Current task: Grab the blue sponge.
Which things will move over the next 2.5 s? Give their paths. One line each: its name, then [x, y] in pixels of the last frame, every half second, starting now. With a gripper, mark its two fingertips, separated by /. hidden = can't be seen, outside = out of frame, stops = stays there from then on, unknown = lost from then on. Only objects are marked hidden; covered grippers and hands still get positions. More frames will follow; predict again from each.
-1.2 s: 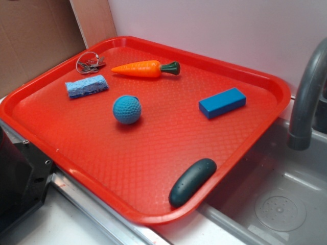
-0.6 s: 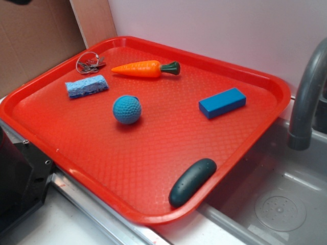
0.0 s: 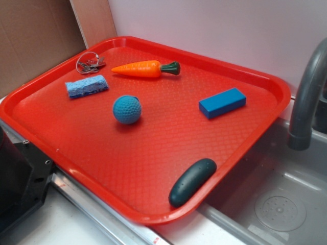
blue sponge: [87, 87] [87, 87] [87, 87] [87, 87] [87, 87] [72, 63]
robot's right gripper: outside [61, 13]/[60, 28] [64, 57]/[67, 73] [79, 81]/[81, 99] [76, 89]/[78, 102] [67, 77]/[71, 88]

